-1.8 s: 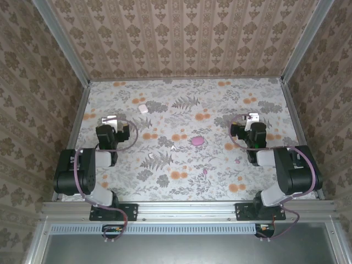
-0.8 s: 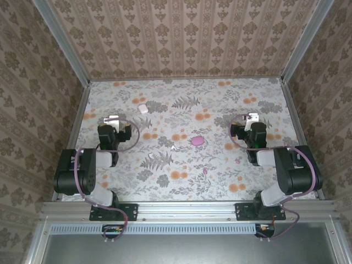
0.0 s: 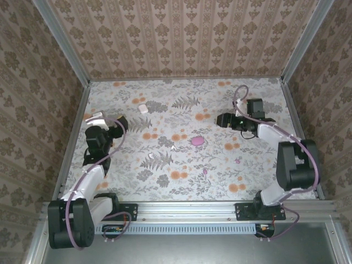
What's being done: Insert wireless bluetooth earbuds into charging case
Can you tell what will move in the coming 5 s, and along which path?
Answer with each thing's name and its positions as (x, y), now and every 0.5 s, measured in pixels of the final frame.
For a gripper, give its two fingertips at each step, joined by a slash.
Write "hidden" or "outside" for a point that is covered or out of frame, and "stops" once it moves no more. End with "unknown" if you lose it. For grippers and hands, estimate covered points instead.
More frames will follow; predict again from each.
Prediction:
pink charging case: (197, 141) (197, 141) (197, 142) (198, 145) (198, 147) hidden hidden hidden hidden (194, 135) (194, 135)
robot's left gripper: (106, 121)/(122, 116) (140, 128)/(155, 129) (139, 131)/(154, 132) (137, 131)/(153, 132) (138, 132)/(154, 133) (137, 132)/(153, 132) (135, 132)/(152, 133) (137, 133)/(153, 132) (168, 131)/(179, 131) (184, 131)/(192, 132) (189, 132)/(193, 132)
robot's right gripper: (217, 120)/(227, 122) (198, 125)/(206, 126) (188, 133)/(196, 133) (192, 143)/(200, 143) (193, 148)/(204, 143) (193, 148)/(202, 143) (193, 149)/(201, 144) (196, 151)/(201, 146) (189, 140)/(194, 134) stops

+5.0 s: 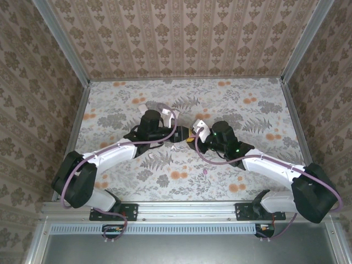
pink charging case: (194, 135) (188, 125) (185, 122) (183, 119) (182, 119) (181, 118) (181, 117) (184, 118) (186, 121) (186, 125) (186, 125)
robot's left gripper: (189, 132)/(193, 132) (185, 122)/(187, 122) (179, 118)/(180, 116) (179, 118)/(180, 116) (178, 117)/(179, 115) (177, 116)/(178, 115) (177, 116)/(178, 114) (167, 115)/(174, 113) (173, 123)/(179, 136) (181, 124)/(182, 135) (182, 122)/(183, 133)
robot's right gripper: (187, 138)/(192, 132) (192, 135)/(202, 124) (188, 127)/(195, 114) (184, 125)/(188, 114) (182, 123)/(186, 113) (181, 123)/(185, 112) (181, 122)/(184, 113) (185, 117)/(187, 111) (190, 125)/(190, 119) (190, 128)/(190, 121) (189, 129)/(188, 122)

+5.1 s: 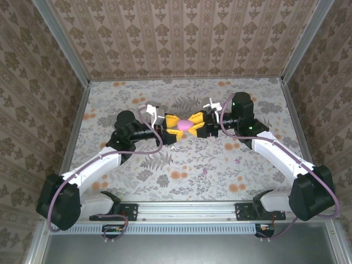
robot's right gripper: (189, 129)/(188, 122) (188, 129)/(188, 122) (188, 129)/(188, 121) (190, 125)/(193, 114) (191, 128)/(195, 118) (191, 121)/(195, 113) (191, 109)/(198, 104) (216, 103)/(226, 101) (193, 129)/(199, 121) (188, 119)/(191, 121) (186, 121)/(188, 123)

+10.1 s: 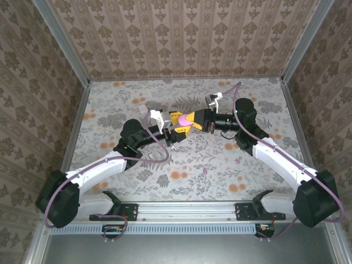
robot's right gripper: (187, 118)/(188, 120) (187, 118)/(188, 120) (187, 116)/(188, 118) (187, 116)/(187, 118) (187, 116)/(187, 119) (187, 115)/(187, 118) (187, 116)/(187, 118) (187, 116)/(187, 118) (191, 116)/(194, 120) (195, 126)/(200, 125) (194, 125)/(199, 125)

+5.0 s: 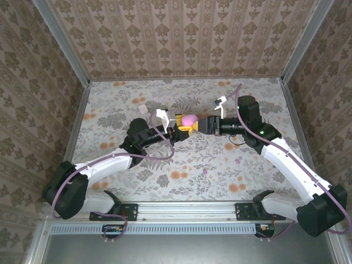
pink earbud: (238, 161) (238, 161) (238, 161) (238, 161) (238, 161) (237, 161) (229, 158) stops
robot's right gripper: (194, 125)/(199, 125) (194, 114)/(200, 115) (202, 109)/(210, 110) (237, 138)/(245, 145) (237, 155)/(244, 161) (233, 158)/(239, 162) (223, 154)/(231, 156) (227, 153)/(235, 154) (226, 156)/(234, 157) stops

